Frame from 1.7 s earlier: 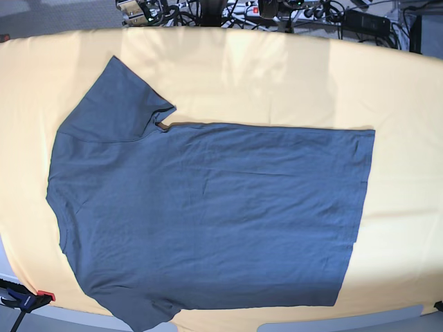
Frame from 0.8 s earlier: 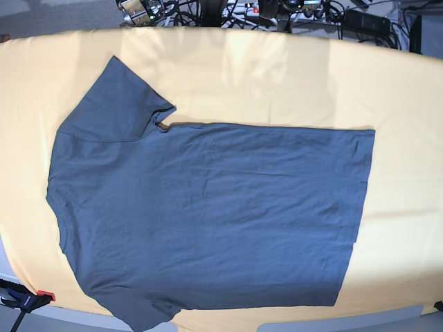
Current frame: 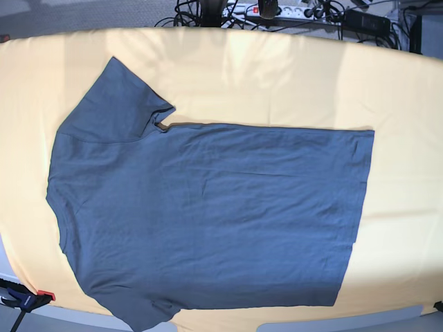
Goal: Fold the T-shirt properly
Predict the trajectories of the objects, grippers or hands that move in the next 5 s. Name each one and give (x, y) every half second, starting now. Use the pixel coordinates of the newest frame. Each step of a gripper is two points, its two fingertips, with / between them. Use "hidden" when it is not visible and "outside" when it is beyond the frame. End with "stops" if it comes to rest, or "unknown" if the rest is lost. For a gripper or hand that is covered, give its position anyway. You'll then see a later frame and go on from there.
robot's left gripper: outside outside (351, 9)/(351, 9) (370, 71)/(370, 71) (405, 141)/(398, 126) (375, 143)/(371, 120) (346, 162)/(343, 143) (347, 154)/(347, 153) (351, 154)/(350, 153) (351, 154)/(350, 153) (356, 155)/(356, 154)
robot's right gripper: outside outside (62, 14)/(61, 15) (58, 73)/(57, 73) (61, 110)/(60, 111) (66, 108)/(65, 109) (66, 107)/(65, 108) (88, 90)/(66, 107) (105, 93)/(85, 111) (91, 114)/(88, 116) (75, 129)/(73, 131)

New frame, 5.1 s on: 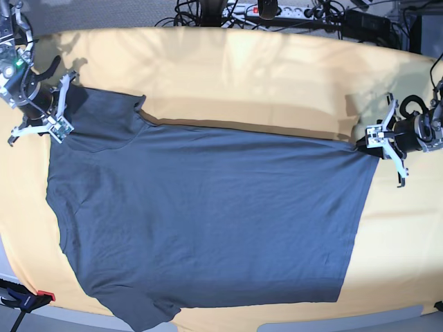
blue T-shirt: (194, 209) (192, 196) (191, 175) (191, 168) (191, 185) (191, 187) (191, 193) stops
robot's left gripper: (359, 155)/(359, 153) (360, 137)/(360, 135) (359, 103)/(360, 101) (364, 86)/(364, 84) (357, 126)/(357, 125) (341, 176)/(340, 174) (341, 196)/(341, 194) (339, 199)/(338, 197) (358, 209)/(349, 175) (352, 155)/(350, 123) (341, 163)/(339, 133)
robot's right gripper: (68, 130)/(67, 131) (63, 113)/(61, 115) (47, 79)/(45, 80) (34, 65)/(32, 66) (44, 117)/(42, 119) (66, 156)/(64, 157) (72, 187)/(71, 188) (84, 192)/(82, 193) (88, 178)/(70, 197) (94, 128)/(81, 146) (82, 133)/(68, 151)

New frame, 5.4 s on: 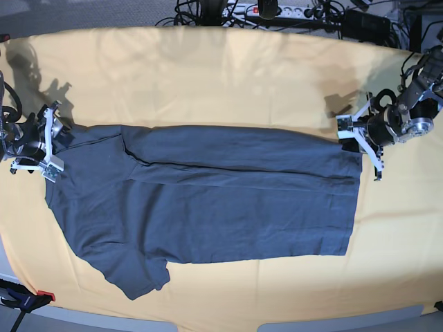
blue T-shirt: (191, 196) (190, 196) (191, 197) (191, 195) (191, 184) (191, 169) (192, 153) (192, 145) (193, 138) (194, 132) (194, 131)
robot's left gripper: (344, 155)/(344, 154) (346, 163)/(346, 162) (346, 164)/(346, 162) (346, 157)/(346, 156) (357, 136)/(357, 134) (368, 126)/(368, 125) (369, 120)/(369, 118) (366, 97)/(366, 95) (373, 114)/(375, 83) (426, 230)/(407, 213) (400, 189)/(389, 196)
robot's right gripper: (73, 132)/(59, 150) (57, 117)/(45, 138) (52, 132)/(42, 145) (43, 143)/(42, 145) (49, 131)/(48, 133) (36, 97)/(36, 99) (29, 83)/(28, 85) (26, 73)/(25, 76) (25, 64)/(16, 90) (12, 134)/outside (12, 152)/outside

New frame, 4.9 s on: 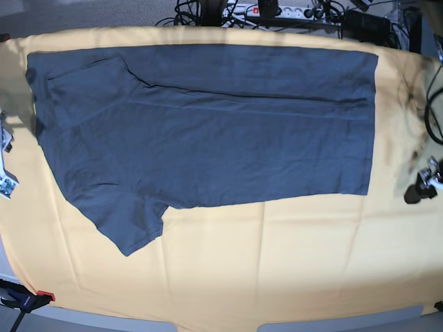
blue T-shirt: (194, 131) (194, 131) (194, 131) (196, 134) (198, 137) (200, 143) (204, 154) (206, 168) (203, 167) (199, 160) (194, 153)
robot's left gripper: (422, 199)/(409, 206) (360, 190)/(350, 195) (346, 197)/(346, 197) (353, 218)/(352, 218) (357, 218)/(356, 218) (357, 218)/(356, 218) (358, 225)/(357, 225) (359, 255)/(359, 256) (354, 239)/(353, 240) (355, 226)/(354, 226) (344, 215)/(343, 215)
robot's right gripper: (11, 146)/outside (9, 156)/outside (27, 193)/(5, 212) (63, 234)/(43, 231) (83, 226)/(70, 216) (111, 217)/(98, 211) (77, 238)/(76, 237) (78, 251)/(77, 250) (86, 227)/(85, 227) (78, 223)/(76, 223) (78, 221)/(76, 221)

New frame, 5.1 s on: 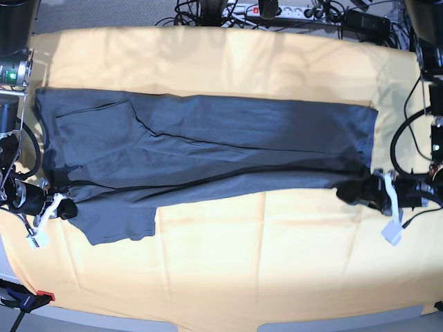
blue T-shirt: (193, 151) (192, 148) (191, 145) (191, 144) (191, 144) (191, 144) (192, 143) (195, 141) stops
robot's left gripper: (341, 198)/(340, 197) (354, 164)/(353, 164) (354, 156)/(349, 151) (357, 160)/(346, 149) (357, 159)/(346, 148) (357, 159)/(346, 148) (356, 164)/(346, 153) (356, 165)/(345, 155) (357, 165)/(347, 155) (382, 171)/(370, 160) (428, 185)/(412, 180)
robot's right gripper: (78, 218)/(77, 219) (72, 216)/(71, 216) (78, 202)/(66, 204) (112, 219)/(91, 221) (112, 219)/(90, 218) (121, 218)/(113, 219) (116, 225)/(115, 225) (113, 157)/(112, 158) (93, 123)/(91, 125) (85, 139)/(76, 155) (111, 146)/(110, 147)

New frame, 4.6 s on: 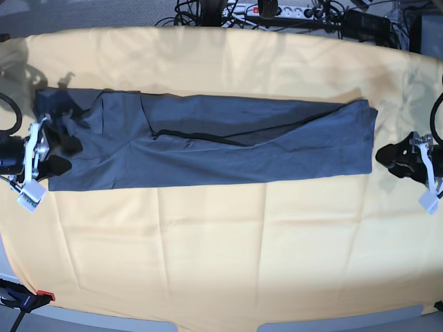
blue T-shirt: (197, 140) (197, 140) (197, 140) (197, 140) (199, 140) (215, 140) (225, 140) (203, 140) (195, 140) stops
robot's left gripper: (388, 172)/(377, 161) (434, 178)/(418, 175) (401, 148)/(385, 149) (365, 143)/(352, 142) (347, 145)/(346, 145) (392, 153)/(391, 153) (372, 175)/(372, 175) (297, 178)/(296, 177) (268, 174)/(260, 167) (278, 172)/(276, 170) (280, 141)/(280, 141)
robot's right gripper: (83, 149)/(73, 166) (110, 137)/(109, 137) (107, 126)/(106, 127) (107, 128)/(106, 128) (113, 130)/(110, 131) (119, 167)/(104, 176) (142, 157)/(127, 167) (148, 156)/(132, 166) (148, 156)/(132, 166) (148, 157)/(133, 167) (103, 174)/(78, 179)

